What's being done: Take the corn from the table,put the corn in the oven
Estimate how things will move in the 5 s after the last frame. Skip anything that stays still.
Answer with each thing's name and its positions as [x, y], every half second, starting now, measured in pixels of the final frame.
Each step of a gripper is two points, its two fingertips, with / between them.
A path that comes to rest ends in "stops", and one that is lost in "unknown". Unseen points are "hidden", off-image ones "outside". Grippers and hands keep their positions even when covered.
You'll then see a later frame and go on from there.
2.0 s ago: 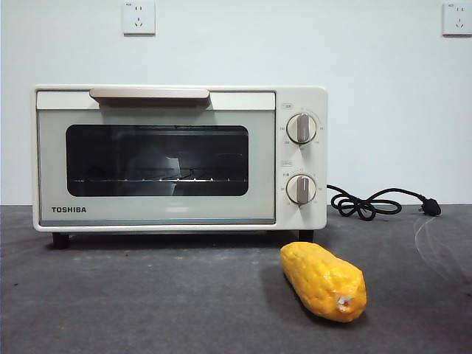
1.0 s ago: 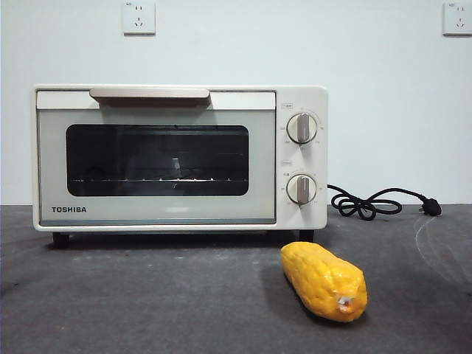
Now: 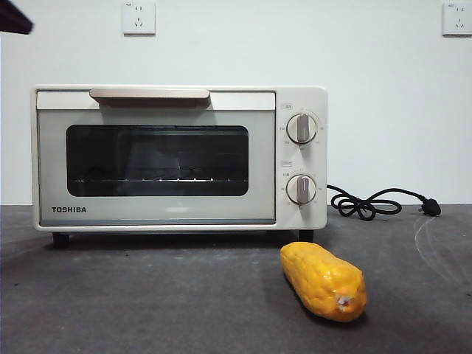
yellow toy corn: [324, 282] [324, 282] [324, 282] [324, 282] [324, 282] [299, 279] [217, 92] hidden hidden hidden hidden
left gripper: [29, 32]/[32, 25] [73, 46]/[77, 38] outside outside [77, 6]/[81, 1] [77, 6]/[82, 1] [100, 7]/[104, 1] [121, 33]/[125, 27] [136, 64]/[140, 59] [146, 83]/[150, 78] [147, 90]/[151, 87]
right gripper: outside outside [277, 46]/[349, 100] [270, 185]/[349, 199] [276, 259]/[355, 259] [263, 272]/[317, 263] [182, 81]/[235, 73] outside outside outside outside

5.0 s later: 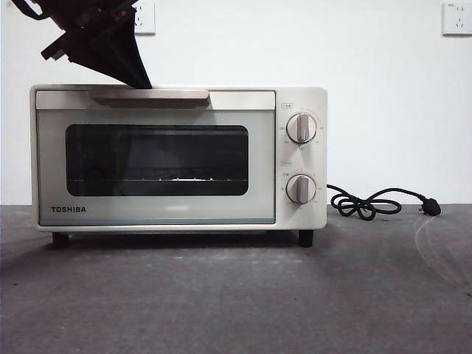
yellow toy corn: hidden hidden hidden hidden hidden [150, 31] [159, 122] [175, 155] [167, 170] stops
oven door with glass window: [156, 157] [150, 157] [146, 175] [147, 243] stops
left gripper: [147, 91]/[151, 87] [139, 96]/[145, 92] [136, 72]/[142, 68] outside [16, 13]/[22, 8] outside outside outside outside outside outside
right gripper: outside outside outside outside outside [126, 19]/[167, 19] [148, 129]/[167, 112] [167, 164]/[183, 145] [151, 179]/[180, 141] [125, 149]/[159, 110] [162, 13]/[170, 13]

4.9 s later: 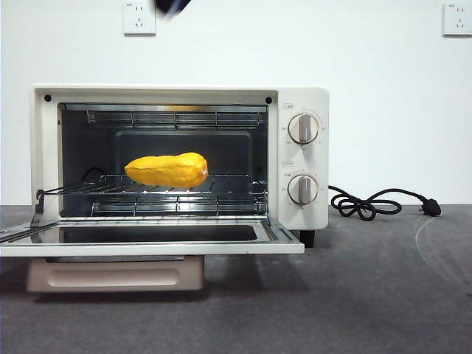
yellow toy corn: [167, 170] [167, 170] [167, 170] [171, 167] [176, 158] [178, 163] stops
oven door with glass window: [147, 243] [147, 243] [147, 243] [149, 232] [152, 171] [157, 156] stops
left gripper: outside outside outside outside [26, 153]/[29, 147] [34, 121]/[37, 117] [35, 116]/[38, 111] [30, 95]/[33, 90] outside outside outside

